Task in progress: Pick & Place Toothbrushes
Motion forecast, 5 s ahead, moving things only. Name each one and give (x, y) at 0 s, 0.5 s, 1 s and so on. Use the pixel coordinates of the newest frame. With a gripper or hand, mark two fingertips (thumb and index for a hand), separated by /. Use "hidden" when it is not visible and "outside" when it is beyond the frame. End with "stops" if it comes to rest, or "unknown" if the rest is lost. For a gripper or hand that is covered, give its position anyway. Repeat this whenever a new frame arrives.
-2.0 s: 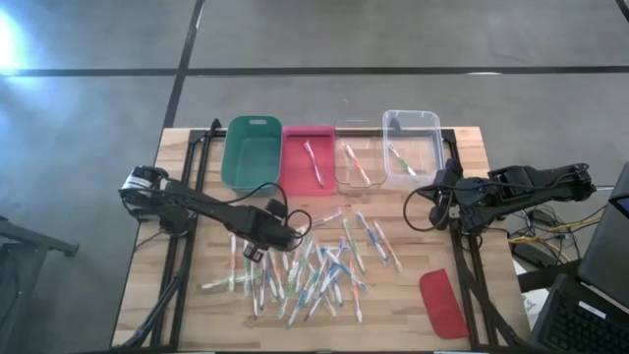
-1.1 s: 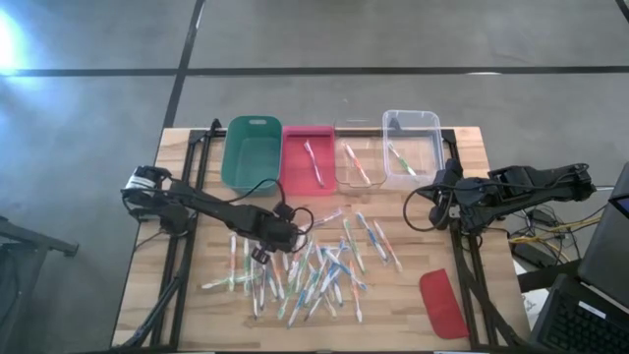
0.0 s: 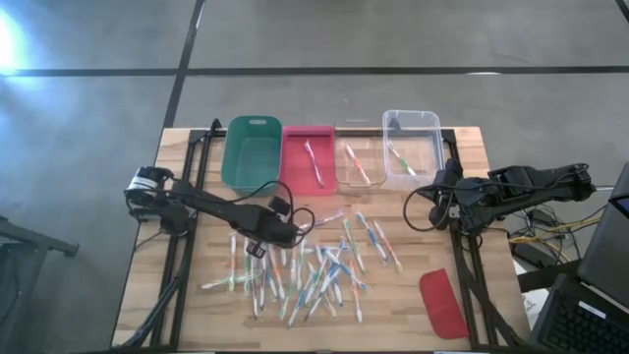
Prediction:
blue and white toothbrush: (290, 229) (287, 216) (283, 199) (279, 180) (259, 169) (249, 162) (247, 156) (250, 152) (253, 154) (254, 159) (257, 161)
hand on the left: outside outside outside outside outside outside outside (185, 348)/(157, 340) (220, 346)/(194, 326) (228, 341)/(205, 320) (230, 339)/(207, 319)
robot's left gripper: (275, 226)/(273, 228) (277, 209)/(276, 211) (286, 186)/(284, 188) (274, 173)/(272, 174) (247, 146)/(245, 147) (245, 148)/(243, 150) (244, 146)/(242, 147) (248, 142)/(245, 143) (250, 146)/(248, 147) (251, 151)/(249, 152) (253, 152)/(251, 153)

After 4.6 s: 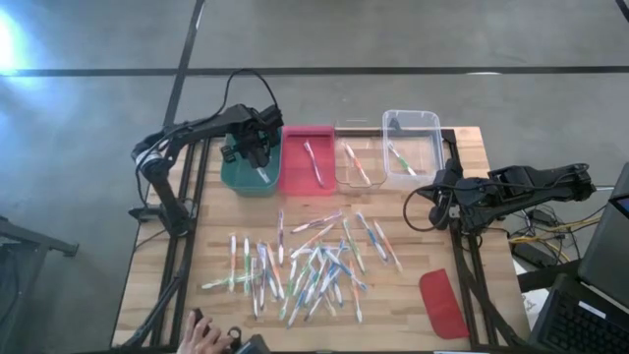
hand on the left: (230, 340)/(207, 319) (229, 339)/(207, 319) (229, 338)/(207, 320) (215, 343)/(194, 329) (200, 347)/(181, 338) outside outside outside outside outside outside
robot's left gripper: (251, 153)/(249, 153) (254, 152)/(251, 154) (256, 151)/(251, 153) (255, 150)/(250, 153) (261, 148)/(257, 151) (272, 161)/(267, 165) (281, 189)/(277, 193) (281, 206)/(280, 212) (304, 217)/(304, 223) (302, 219)/(302, 226) (278, 203)/(279, 210)
robot's right gripper: (417, 192)/(417, 192) (417, 192)/(417, 192) (417, 192)/(417, 192) (417, 192)/(417, 192) (417, 192)/(417, 192) (417, 192)/(417, 192) (417, 192)/(417, 192) (415, 192)/(415, 192) (392, 192)/(392, 192) (368, 198)/(368, 198) (360, 210)/(360, 210)

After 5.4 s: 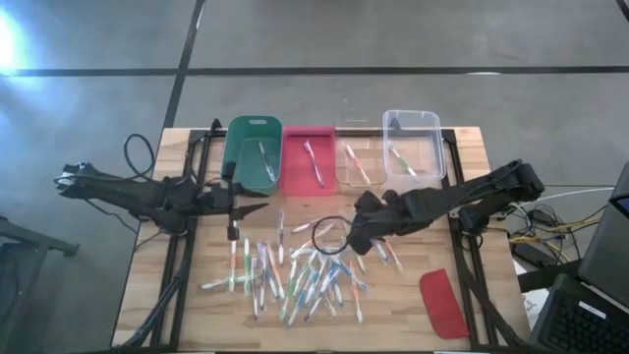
green and white toothbrush: (354, 246) (354, 246) (354, 246) (354, 246) (354, 246) (353, 247) (351, 248) (350, 244) (351, 237) (359, 209) (371, 168)
robot's right gripper: (360, 224)/(360, 223) (368, 239)/(368, 239) (366, 241)/(366, 241) (358, 250)/(364, 246) (356, 258)/(365, 251) (358, 262)/(365, 256) (362, 259)/(363, 258) (361, 259)/(363, 257) (362, 255)/(364, 254) (371, 226)/(372, 225) (380, 183)/(381, 182)

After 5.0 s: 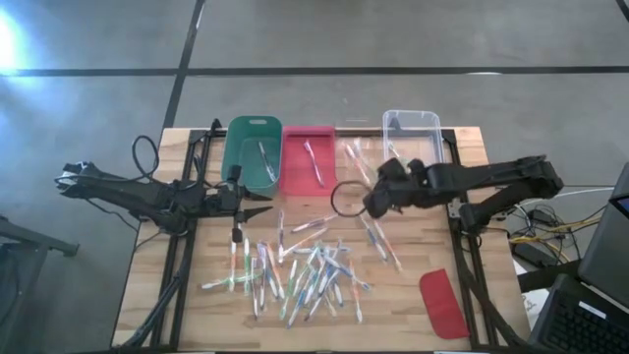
green and white toothbrush: (371, 168) (397, 148) (407, 140) (410, 140) (409, 145) (410, 148) (410, 147) (410, 144) (411, 139) (411, 140) (410, 151)
robot's right gripper: (380, 183)/(381, 182) (406, 163)/(407, 162) (415, 156)/(416, 155) (419, 152)/(420, 151) (420, 154)/(421, 153) (421, 157)/(422, 156) (419, 159)/(420, 158) (416, 153)/(417, 152) (419, 147)/(420, 146) (416, 151)/(417, 150) (419, 160)/(420, 159)

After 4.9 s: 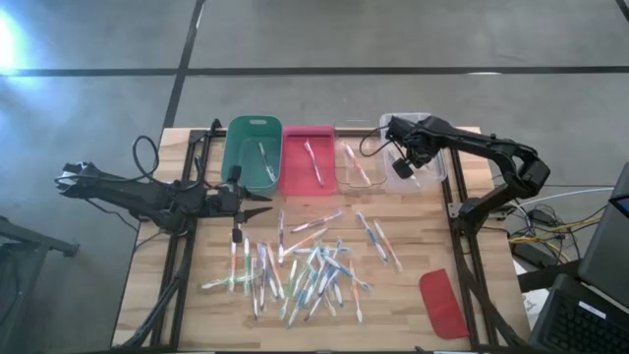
robot's right gripper: (420, 160)/(421, 159) (418, 161)/(421, 159) (416, 163)/(422, 159) (410, 151)/(417, 146) (397, 142)/(401, 140) (385, 138)/(386, 138) (382, 153)/(382, 153) (379, 184)/(379, 184) (386, 218)/(386, 218) (396, 233)/(396, 233) (407, 232)/(407, 232)

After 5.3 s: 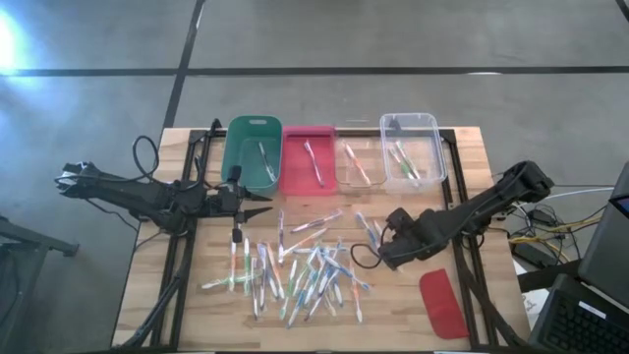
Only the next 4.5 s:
orange and white toothbrush: (387, 246) (387, 246) (387, 246) (388, 246) (389, 247) (390, 245) (392, 244) (378, 226) (366, 187) (361, 162)
robot's right gripper: (400, 238)/(402, 237) (390, 240)/(396, 235) (385, 237)/(392, 231) (382, 238)/(388, 233) (380, 236)/(386, 232) (382, 239)/(387, 235) (386, 237)/(386, 237) (366, 224)/(366, 224) (356, 173)/(356, 172) (356, 154)/(357, 153)

